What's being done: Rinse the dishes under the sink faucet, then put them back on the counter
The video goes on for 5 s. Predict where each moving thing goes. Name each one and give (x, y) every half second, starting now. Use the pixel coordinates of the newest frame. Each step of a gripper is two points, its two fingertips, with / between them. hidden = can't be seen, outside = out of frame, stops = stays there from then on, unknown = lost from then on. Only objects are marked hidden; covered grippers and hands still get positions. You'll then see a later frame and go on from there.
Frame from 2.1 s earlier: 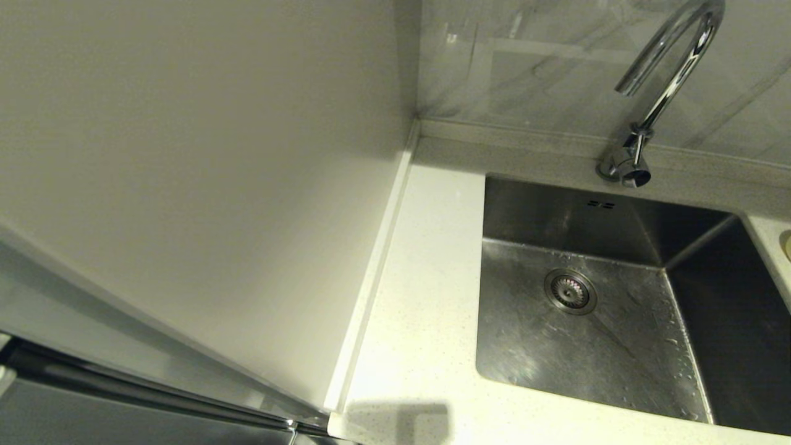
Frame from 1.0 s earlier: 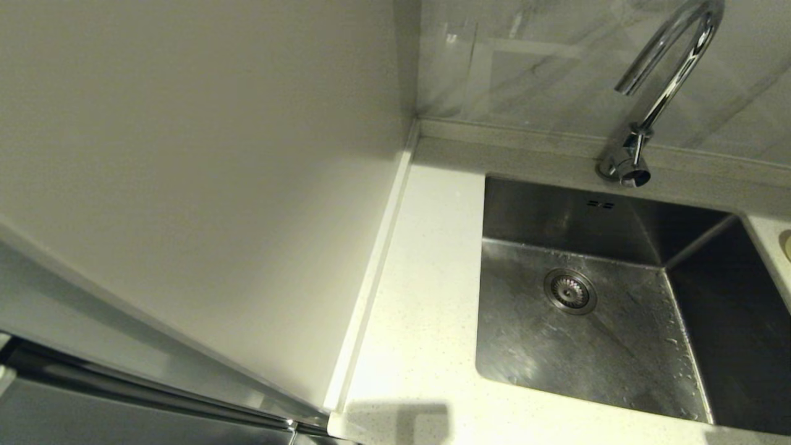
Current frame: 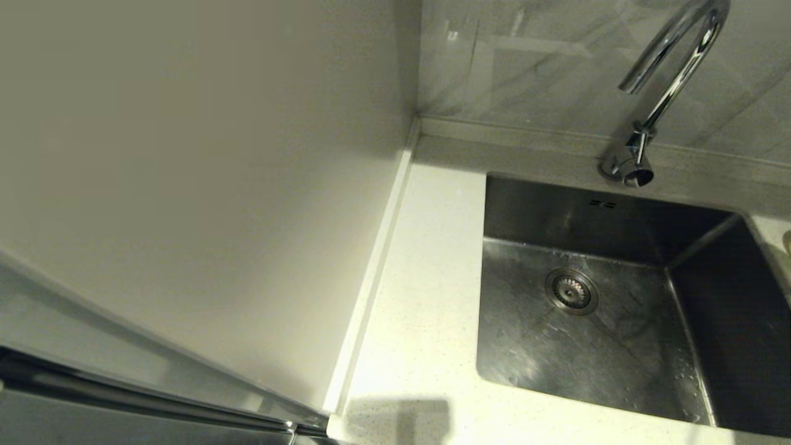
yellow bowl: (789, 246) (789, 246) (789, 246) (789, 246) (789, 246) (789, 246) hidden hidden (782, 254) (755, 279) (705, 285)
robot's right gripper: outside outside outside outside (777, 251)/outside (768, 254)/outside (779, 257)/outside (787, 251)/(789, 251) (760, 248)/(762, 248) (718, 277)/(720, 277) (667, 290)/(669, 289)

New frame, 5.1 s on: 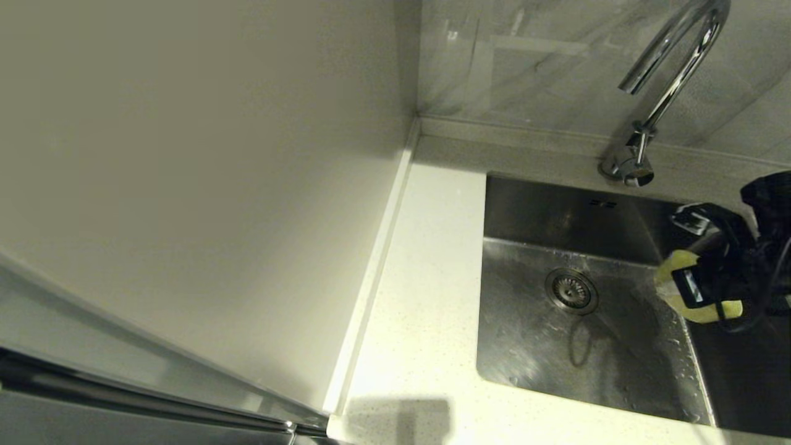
yellow bowl: (698, 286) (674, 285) (660, 287) (649, 289) stops
robot's right gripper: (661, 288)/(662, 288) (640, 291)/(642, 290) (631, 297)/(633, 296) (618, 293)/(620, 293) (609, 291)/(626, 287) (609, 285)/(647, 279) (654, 251)/(713, 246) (774, 238)/outside outside outside outside

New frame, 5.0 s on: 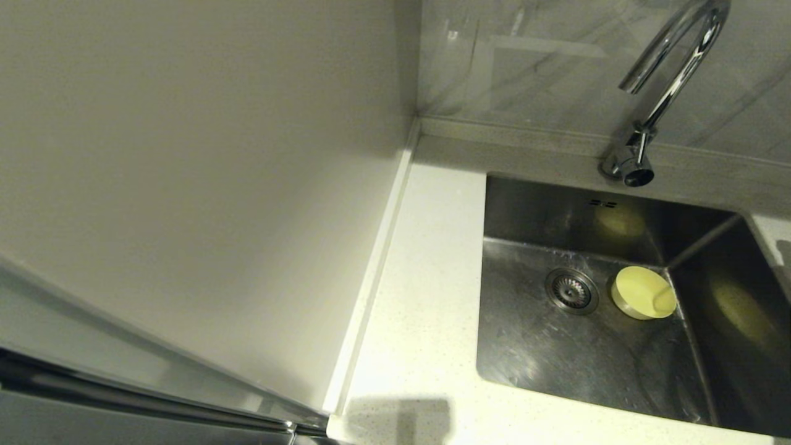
blue-grey bowl: hidden hidden hidden hidden (739, 328) (674, 347) (664, 356) (663, 356) (658, 361) stops
robot's right gripper: outside outside outside outside (691, 316)/(692, 316) (628, 342)/(629, 342) (624, 354)/(625, 354) (626, 352)/(628, 352) (615, 350)/(642, 350) (624, 339)/(670, 341) (660, 306)/(723, 310)

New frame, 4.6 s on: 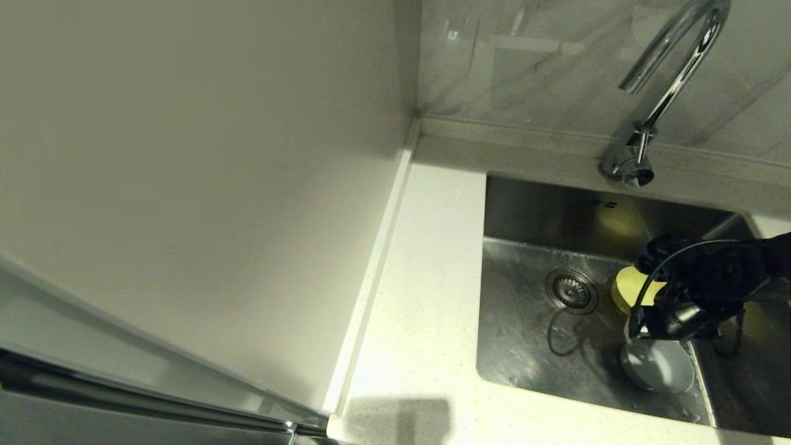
white bowl: hidden hidden hidden hidden hidden hidden hidden hidden hidden (753, 363) (725, 347)
robot's right gripper: (630, 334)/(679, 336) (670, 299)/(736, 305) (789, 277)/outside outside outside outside outside outside outside (776, 350)/(778, 351) (666, 337)/(668, 337)

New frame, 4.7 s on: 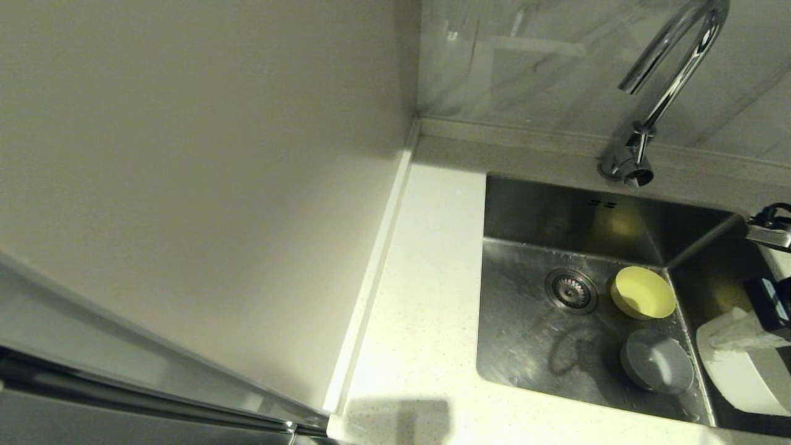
white bowl: (753, 363) (701, 332) (649, 301) (603, 290) (572, 295) (561, 304) (556, 309) (554, 313) (557, 319) stops
robot's right gripper: (715, 343)/(716, 344) (636, 324)/(638, 323) (602, 291)/(603, 290) (562, 294)/(563, 293) (540, 307)/(541, 307) (532, 314)/(533, 314) (529, 321)/(531, 320) (530, 324)/(531, 324) (519, 331)/(544, 322) (526, 331)/(565, 320) (586, 312)/(649, 308)

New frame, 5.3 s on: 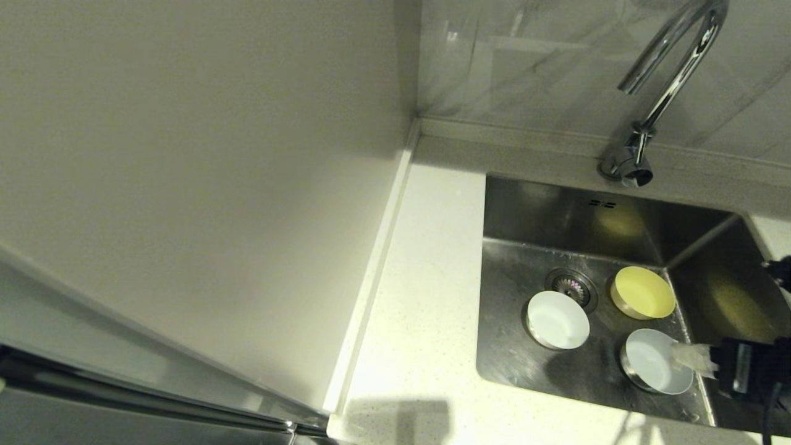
robot's right gripper: (673, 346)/(758, 362) (696, 349)/(774, 387) (713, 314)/(730, 325) (696, 253)/(697, 254) (696, 198)/(696, 200) (718, 163)/(718, 164) (683, 132)/(683, 134) (672, 129)/(671, 131) (678, 130)/(677, 131) (678, 126)/(677, 127) (681, 118)/(680, 119)

